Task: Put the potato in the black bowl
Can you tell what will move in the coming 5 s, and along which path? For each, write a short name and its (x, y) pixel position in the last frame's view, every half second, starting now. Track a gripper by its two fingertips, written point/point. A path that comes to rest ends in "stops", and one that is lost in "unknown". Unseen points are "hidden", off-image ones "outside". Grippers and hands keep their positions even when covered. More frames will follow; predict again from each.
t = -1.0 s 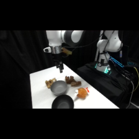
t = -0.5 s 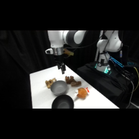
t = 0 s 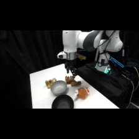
potato plush with red hat: (82, 93) (82, 93) (82, 94) (81, 94) (81, 94) (79, 91) (77, 87) (72, 86) (63, 94) (61, 99) (62, 103)
robot gripper: (68, 73)/(74, 78) (76, 79)/(83, 85) (78, 84)/(85, 89) (79, 89)/(84, 94) (79, 92)/(84, 95) (78, 90)/(82, 93) (77, 86)/(81, 88) (72, 85)/(76, 88) (65, 93)/(68, 97) (61, 96)/(64, 101) (59, 97)/(63, 103)

